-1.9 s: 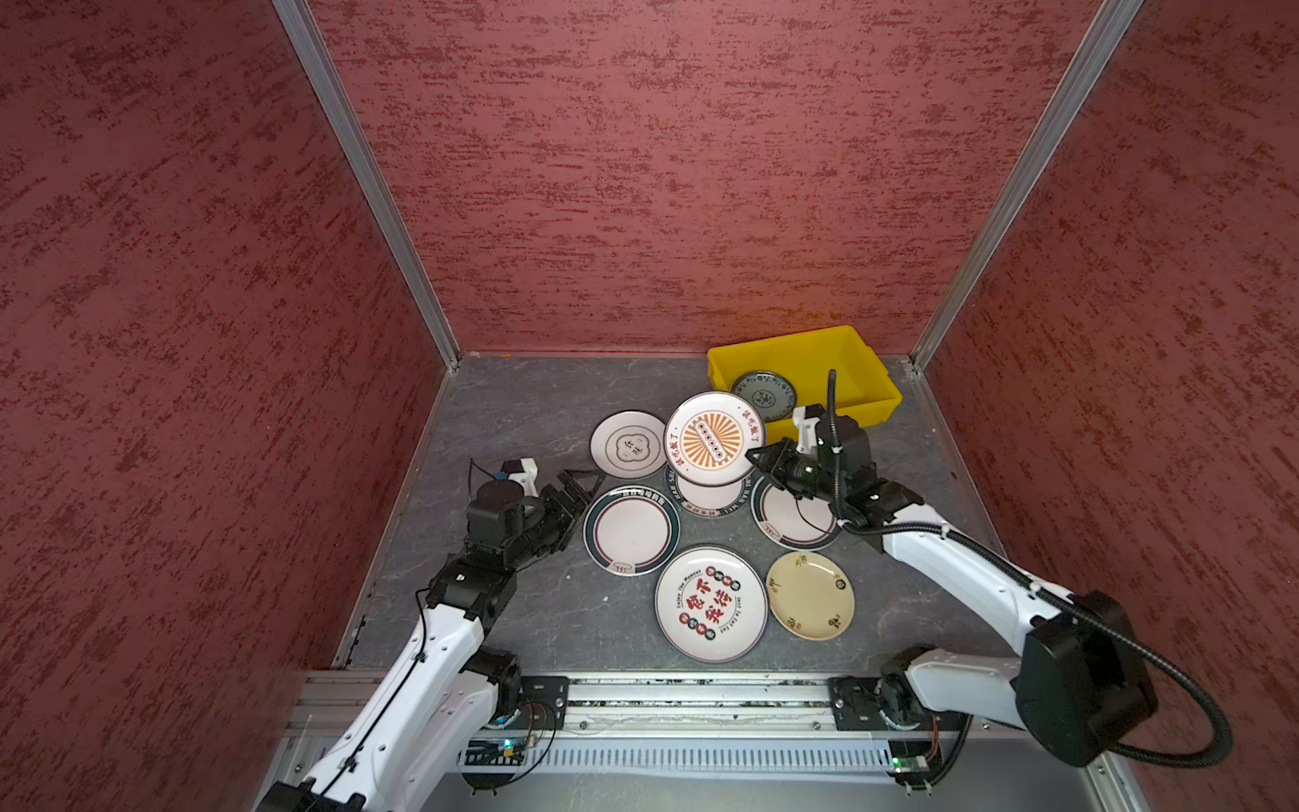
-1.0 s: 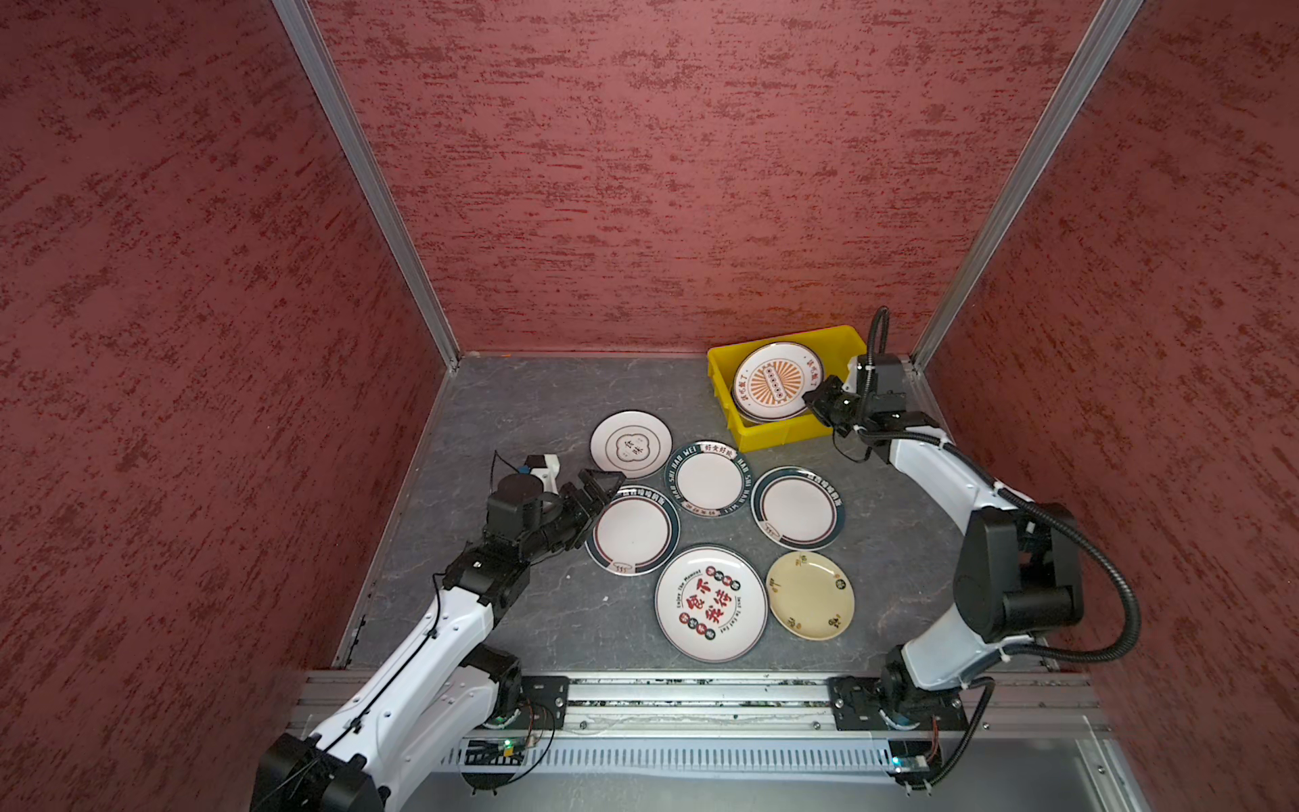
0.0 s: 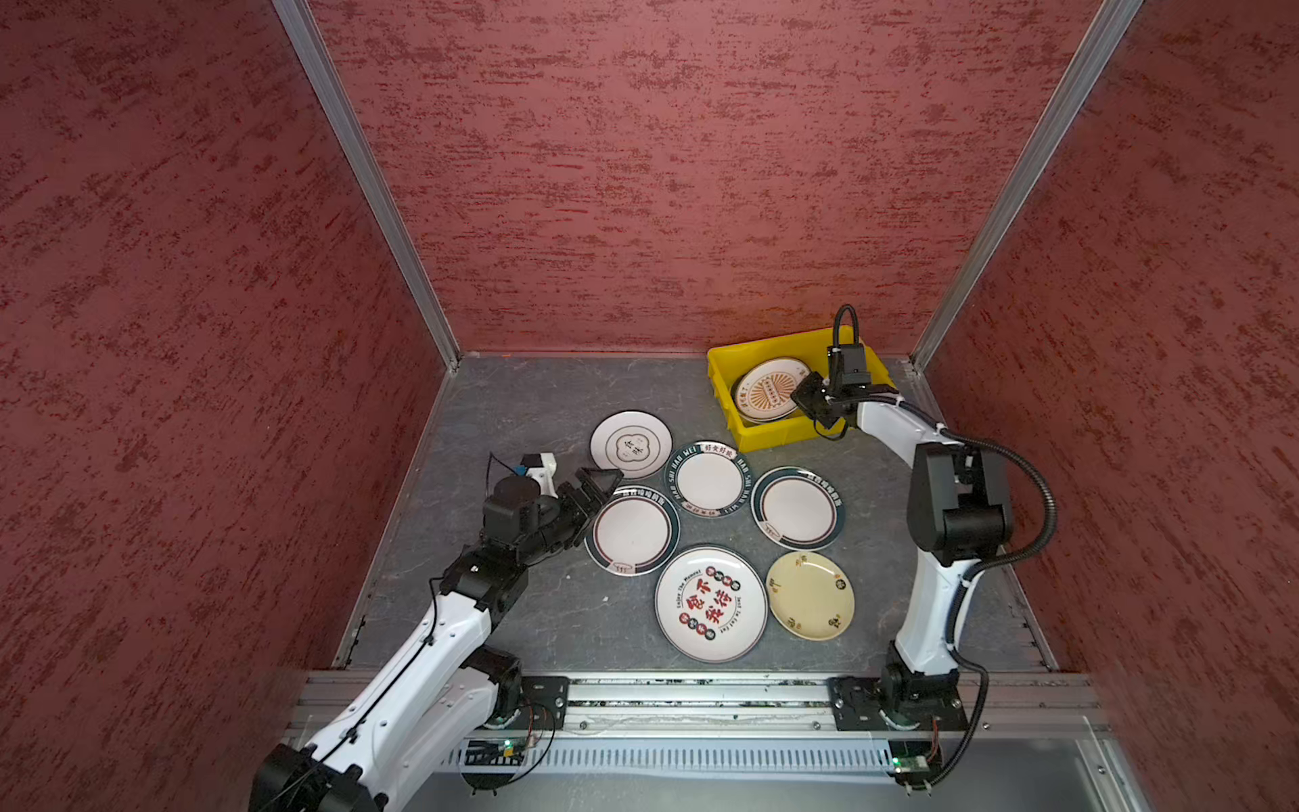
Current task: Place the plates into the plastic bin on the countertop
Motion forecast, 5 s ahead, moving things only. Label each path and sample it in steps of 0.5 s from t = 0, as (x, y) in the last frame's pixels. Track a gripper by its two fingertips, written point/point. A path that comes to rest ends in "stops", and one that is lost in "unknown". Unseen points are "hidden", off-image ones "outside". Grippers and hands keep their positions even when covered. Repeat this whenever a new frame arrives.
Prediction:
robot's left gripper: (601, 505)/(622, 474) (601, 505)/(621, 474) (602, 506)/(622, 474) (599, 504)/(619, 472) (597, 503)/(616, 471) (588, 511)/(607, 478) (576, 538)/(598, 504) (574, 565)/(597, 529) (575, 569)/(595, 537) (580, 564)/(593, 542) (583, 562)/(594, 545)
robot's right gripper: (800, 398)/(801, 399) (791, 385)/(805, 399) (779, 377)/(803, 394) (765, 377)/(800, 396) (782, 366)/(822, 381) (800, 355)/(841, 373) (810, 427)/(845, 446) (802, 468)/(825, 486) (798, 486)/(817, 506) stops

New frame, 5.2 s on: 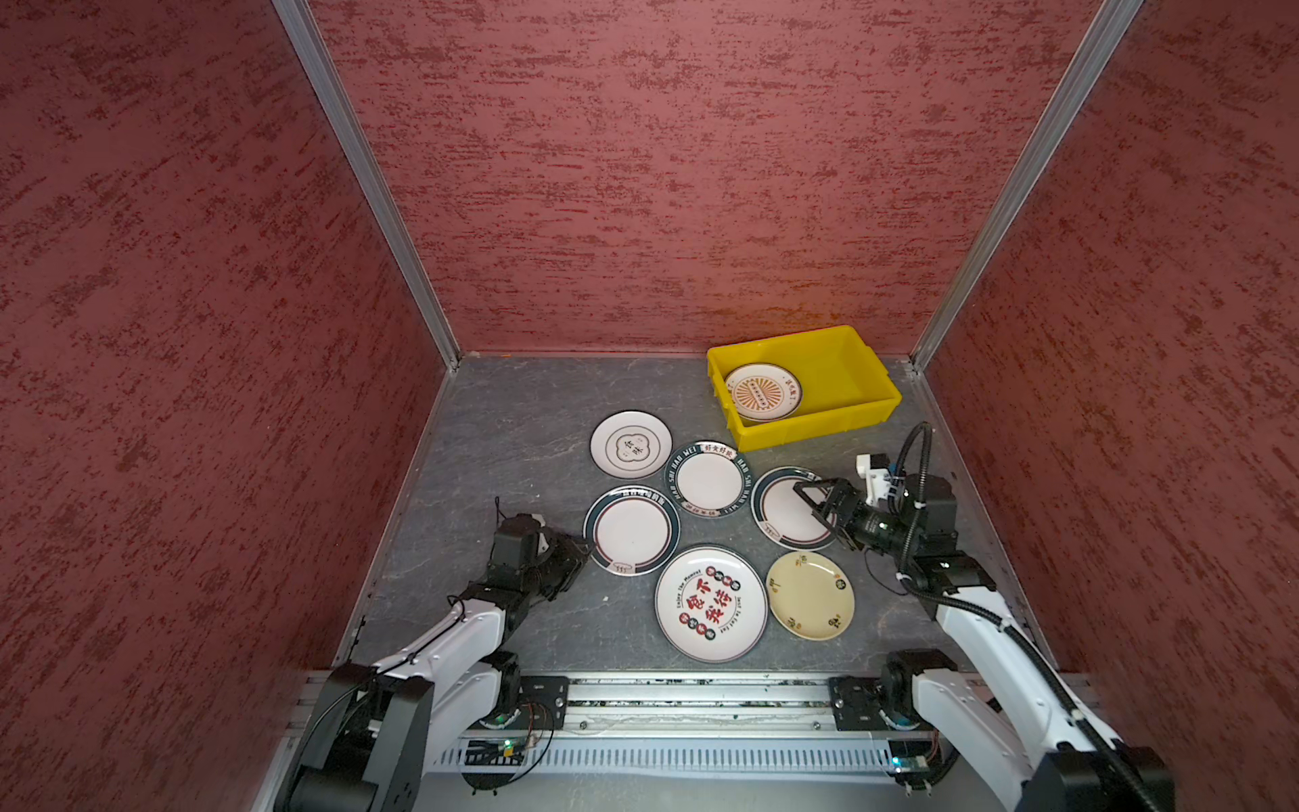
white plate with dark green rim: (631, 530) (631, 530) (633, 522) (630, 525) (624, 516) (659, 514) (696, 510) (714, 506) (717, 505) (718, 507) (717, 465)
robot's left gripper: (585, 558)/(594, 545) (589, 554)/(594, 547) (597, 542)/(598, 541) (596, 541)/(597, 539) (587, 533)/(588, 531) (619, 534)/(620, 532) (661, 525)/(662, 523) (673, 516)/(674, 514) (675, 515)/(676, 514) (656, 520)/(684, 494) (596, 492)/(619, 458)
robot's right gripper: (795, 486)/(813, 509) (795, 487)/(813, 511) (794, 489)/(812, 513) (794, 489)/(812, 513) (794, 491)/(812, 511) (764, 503)/(780, 521) (752, 511)/(765, 524) (756, 514)/(757, 514) (758, 513)/(758, 514) (758, 515)/(759, 516) (759, 479)/(760, 480)

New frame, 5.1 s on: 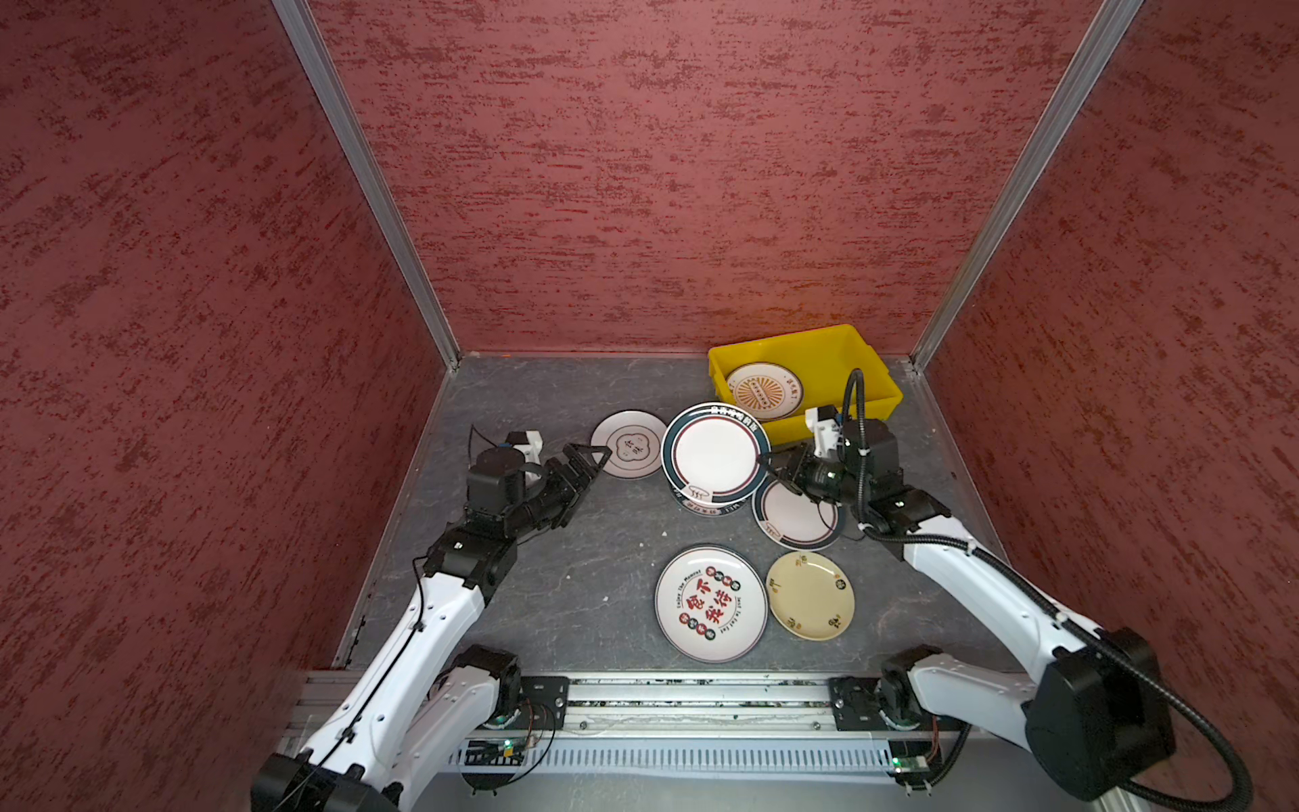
white plate with dark green rim: (717, 455) (741, 402) (768, 383) (786, 372) (770, 385) stops
robot's left gripper: (588, 485)/(609, 451) (589, 467)/(609, 431) (595, 471)/(616, 435) (602, 476)/(622, 439) (609, 471)/(629, 434) (610, 467)/(629, 431) (602, 486)/(623, 452) (602, 534)/(628, 503) (624, 567)/(651, 547) (631, 581)/(651, 567) (646, 596)/(664, 586)
robot's right gripper: (758, 459)/(759, 460) (797, 407)/(797, 408) (825, 385)/(826, 386) (820, 379)/(821, 380) (798, 384)/(805, 393) (796, 358)/(826, 385) (834, 362)/(870, 390) (830, 467)/(864, 496) (812, 492)/(843, 517) (807, 500)/(837, 525) (806, 498)/(835, 523)

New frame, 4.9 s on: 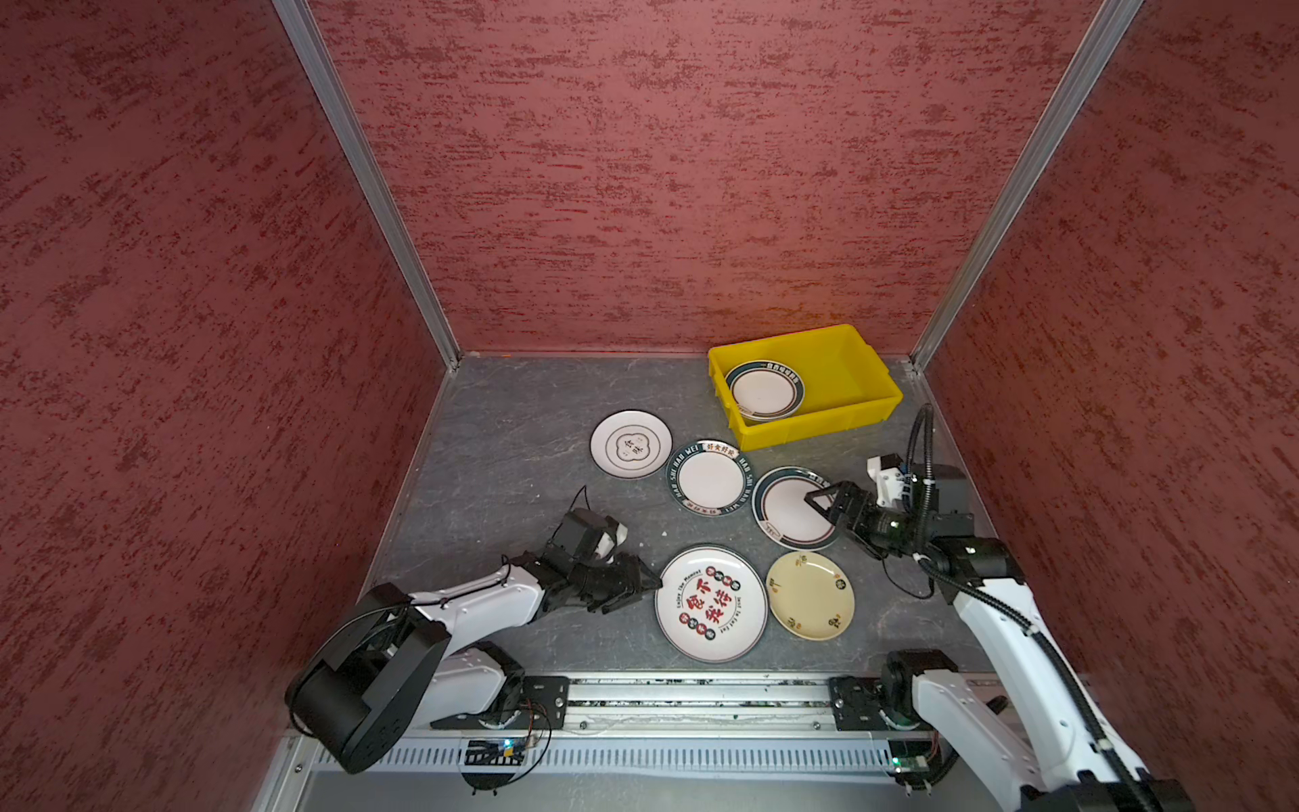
white plate with red characters: (710, 603) (717, 592) (721, 582) (707, 565) (690, 537) (702, 505) (732, 481) (740, 475) (748, 469) (751, 432) (755, 380)
robot's left gripper: (642, 596)/(662, 585) (657, 584)/(669, 578) (670, 573)/(672, 572) (657, 565)/(658, 564) (639, 535)/(640, 534) (645, 511)/(646, 509) (691, 486)/(693, 485) (700, 487)/(702, 486) (677, 482)/(703, 458) (637, 483)/(661, 455) (610, 511)/(633, 481)
robot's right gripper: (806, 498)/(835, 523) (806, 500)/(835, 525) (806, 499)/(835, 525) (804, 491)/(830, 518) (802, 491)/(823, 521) (801, 489)/(813, 514) (800, 486)/(805, 500) (801, 498)/(801, 498) (801, 497)/(802, 498) (801, 444)/(801, 445) (788, 381)/(788, 382)

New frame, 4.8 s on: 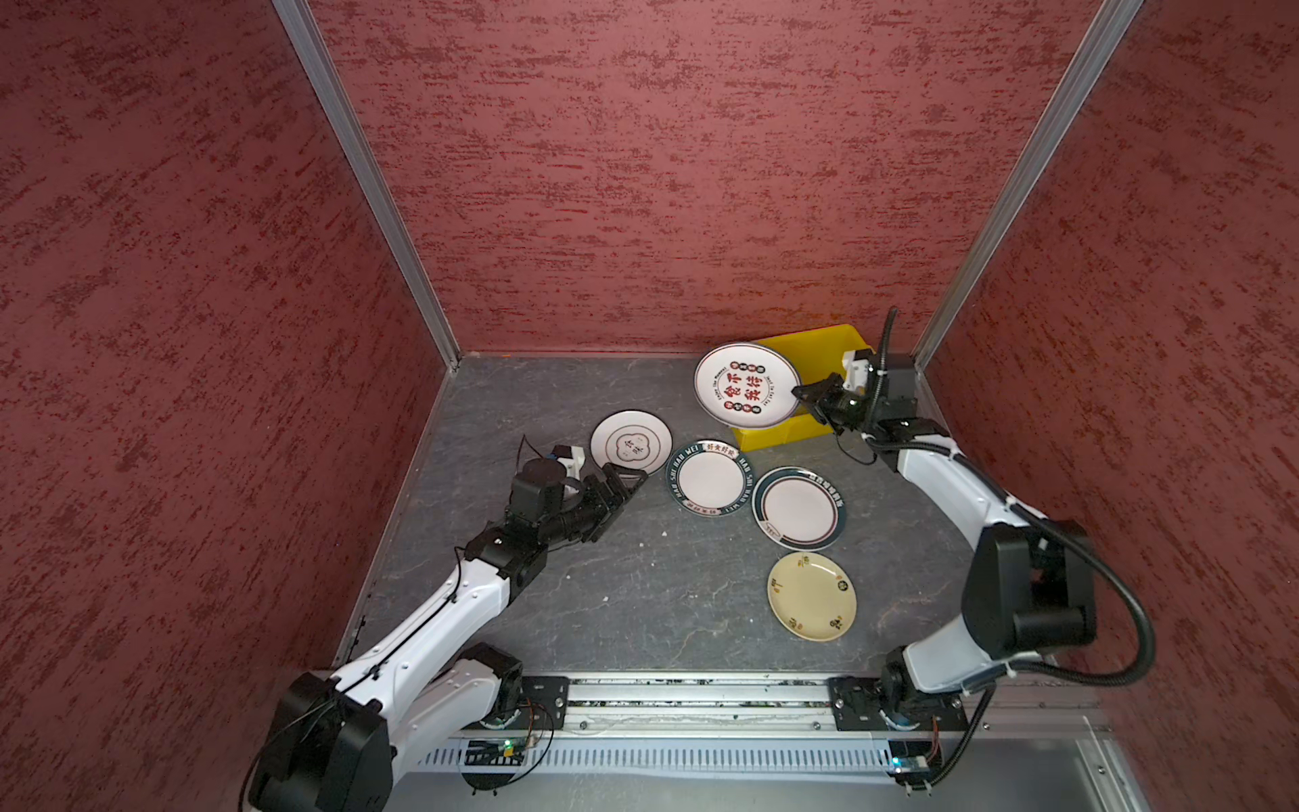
white plate with red characters: (749, 384) (763, 374) (786, 374) (779, 384) stops
robot's left gripper: (622, 505)/(646, 475) (594, 523)/(617, 491) (593, 525)/(615, 493) (595, 526)/(616, 494) (597, 528)/(617, 495) (599, 532)/(620, 496) (604, 523)/(625, 487) (591, 502)/(612, 465) (578, 490)/(595, 458) (589, 485)/(603, 455) (600, 483)/(612, 458)
robot's right gripper: (795, 390)/(796, 391) (808, 381)/(809, 382) (831, 384)/(831, 385) (819, 391)/(820, 392) (803, 369)/(826, 394) (825, 340)/(856, 363) (836, 373)/(868, 396) (841, 431)/(870, 452) (826, 451)/(845, 467) (825, 459)/(843, 476) (827, 461)/(847, 479)

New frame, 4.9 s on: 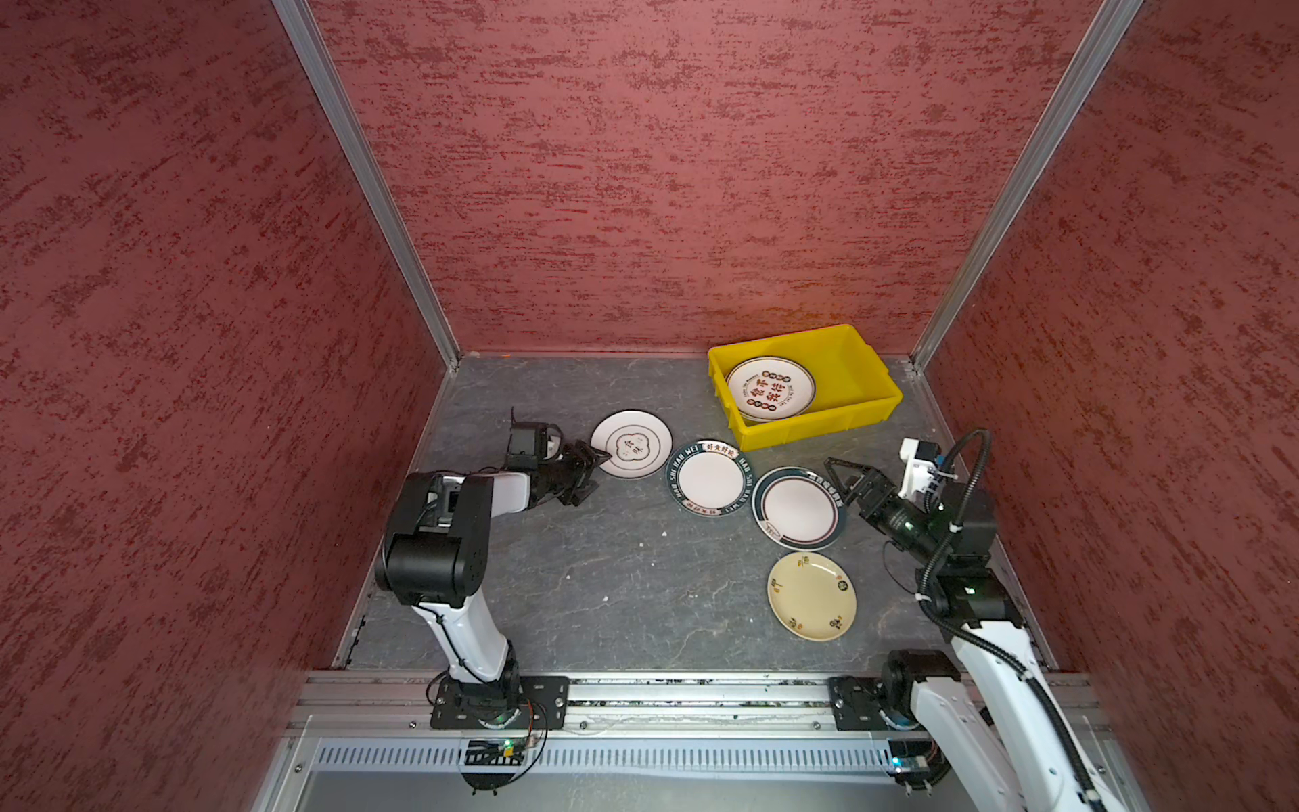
white plate with black flower outline: (631, 443) (631, 443) (633, 438) (635, 436) (631, 436) (617, 428) (633, 426) (680, 422) (712, 436) (729, 428) (729, 430)
robot's left gripper: (598, 482)/(610, 456) (610, 474)/(619, 457) (613, 467)/(618, 457) (612, 462)/(613, 460) (607, 461)/(608, 459) (588, 455)/(589, 454) (608, 455)/(609, 454) (648, 450)/(649, 448) (679, 462)/(680, 461) (693, 455)/(694, 453) (691, 462)/(692, 460)
robot's right gripper: (827, 461)/(847, 479) (826, 463)/(847, 482) (827, 465)/(848, 484) (826, 469)/(847, 488) (823, 470)/(844, 490) (822, 471)/(843, 492) (811, 471)/(829, 494) (778, 455)/(789, 475) (762, 438)/(769, 452) stops

